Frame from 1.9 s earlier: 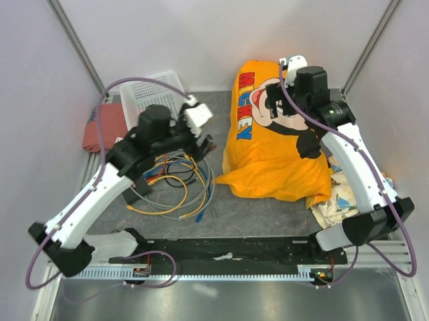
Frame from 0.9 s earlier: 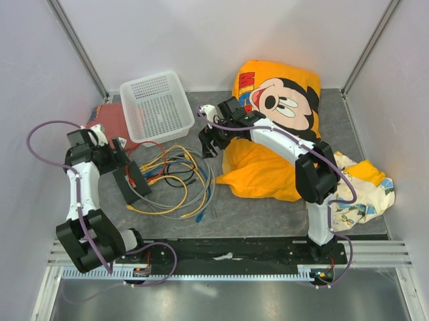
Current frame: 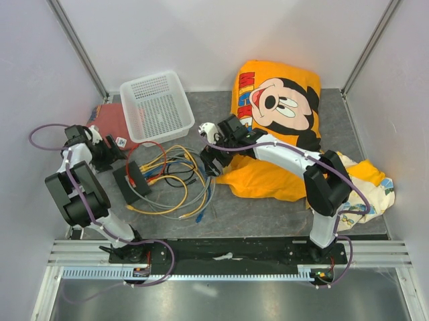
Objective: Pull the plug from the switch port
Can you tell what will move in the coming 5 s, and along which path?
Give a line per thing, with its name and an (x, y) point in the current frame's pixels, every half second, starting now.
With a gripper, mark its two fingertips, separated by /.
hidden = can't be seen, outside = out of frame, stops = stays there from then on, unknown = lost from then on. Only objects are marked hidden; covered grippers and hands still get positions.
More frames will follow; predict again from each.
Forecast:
black network switch: (132, 183) (132, 183) (143, 189) (150, 193) stops
red ethernet cable: (147, 162) (147, 162) (160, 168) (168, 171) (168, 171) (168, 171) (171, 170) (169, 169) (170, 167) (191, 164) (203, 163)
bundle of yellow, grey, blue and black cables: (176, 183) (176, 183) (187, 191) (194, 195) stops
robot's left gripper: (113, 167)/(127, 157) (127, 165)/(137, 158) (156, 168)/(166, 167) (122, 158)/(139, 156) (123, 178)/(137, 173) (129, 182)/(140, 176) (143, 177)/(153, 174) (148, 172)/(155, 170) (154, 168)/(159, 167) (183, 148)/(184, 148) (214, 141)/(214, 141)
robot's right gripper: (206, 174)/(216, 160) (199, 141)/(211, 130) (200, 143)/(213, 133) (195, 142)/(206, 134) (170, 166)/(178, 158) (191, 159)/(197, 154) (196, 148)/(202, 140) (175, 152)/(180, 148) (174, 153)/(178, 149) (204, 133)/(212, 130) (209, 131)/(218, 125)

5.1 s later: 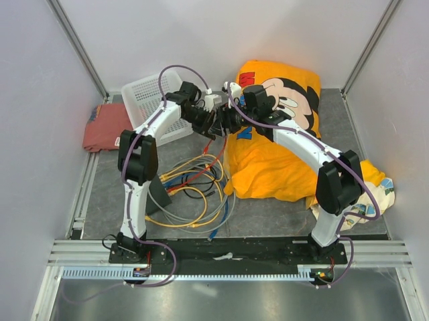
black network switch: (151, 193) (155, 189) (156, 189) (156, 189) (156, 189) (156, 189) (157, 188) (166, 184) (168, 183) (168, 183) (164, 188)
white plastic basket: (160, 109) (160, 109) (160, 109) (160, 109) (160, 109) (160, 109) (162, 109) (176, 109) stops
red ethernet cable: (204, 162) (210, 161) (201, 161) (182, 161) (181, 162) (180, 162) (183, 163) (197, 166) (201, 167) (200, 168) (198, 171)
bundle of yellow, grey, blue and black cables: (194, 195) (194, 193) (194, 193) (194, 193) (194, 193) (194, 193) (195, 194) (199, 201) (200, 203) (200, 204) (198, 211)
robot's left gripper: (216, 139)/(216, 139) (228, 138)/(228, 138) (222, 148)/(228, 151) (172, 126)/(186, 129) (144, 159)/(160, 156) (134, 177)/(148, 171) (141, 181)/(153, 175) (154, 173)/(166, 170) (155, 175)/(168, 173) (151, 167)/(165, 166) (153, 165)/(164, 163)
robot's right gripper: (210, 131)/(219, 126) (213, 135)/(221, 128) (213, 136)/(221, 128) (192, 144)/(199, 135) (168, 158)/(172, 152) (169, 169)/(174, 164) (168, 169)/(175, 162) (178, 174)/(183, 168) (188, 163)/(194, 159) (186, 172)/(192, 168) (187, 171)/(194, 168)

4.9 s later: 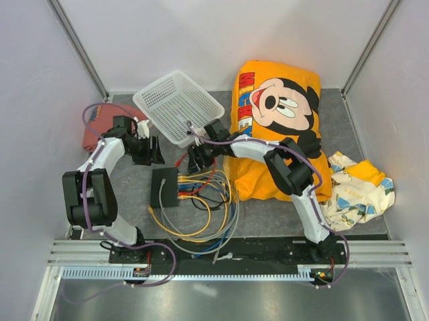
robot's left gripper: (152, 164)/(165, 162) (164, 176)/(164, 176) stops
robot's right gripper: (187, 174)/(195, 170) (180, 170)/(187, 167) (179, 171)/(184, 169) (178, 173)/(182, 171) (178, 174)/(181, 172) (179, 174)/(180, 173) (180, 174)/(180, 174) (179, 176)/(180, 174) (180, 174)/(180, 174) stops

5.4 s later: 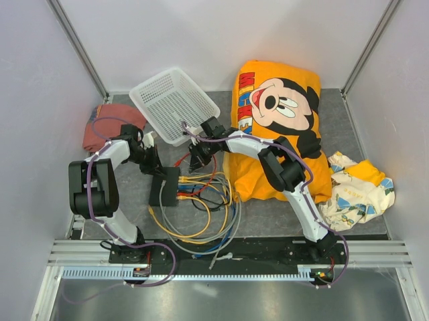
red ethernet cable: (198, 171) (204, 169) (211, 166) (208, 164) (198, 169) stops
robot's right gripper: (192, 171)/(192, 171) (199, 168)/(199, 168) (202, 141)/(202, 141) (199, 160)/(201, 155) (202, 170)/(208, 164) (195, 175)/(200, 169) (199, 151)/(200, 150) (195, 142)/(202, 129) (179, 163)/(184, 154) (183, 180)/(188, 174) (182, 178)/(187, 173)

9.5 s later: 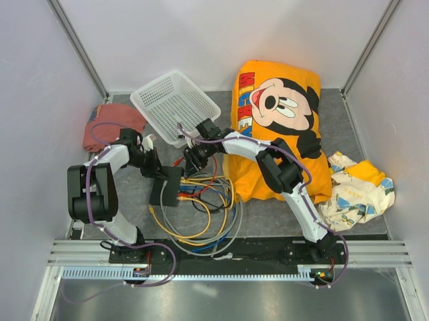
white plastic basket: (175, 108) (175, 108) (175, 108) (175, 106) (175, 103) (176, 101) (175, 103) (172, 110) (176, 110) (177, 100) (175, 99)
robot's left gripper: (167, 176)/(167, 176) (167, 176)/(167, 176) (167, 176)/(167, 176) (167, 176)/(167, 176) (167, 176)/(167, 176) (167, 176)/(167, 176) (167, 176)/(167, 176) (167, 175)/(167, 175) (168, 141)/(169, 141) (179, 133)/(180, 133) (174, 178)/(174, 178)
robot's right gripper: (186, 178)/(188, 176) (183, 178)/(185, 176) (183, 177)/(183, 177) (184, 177)/(184, 177) (184, 179)/(187, 177) (183, 180)/(186, 178) (185, 182)/(190, 180) (186, 179)/(193, 177) (186, 170)/(193, 167) (190, 171)/(195, 169) (184, 177)/(188, 176)

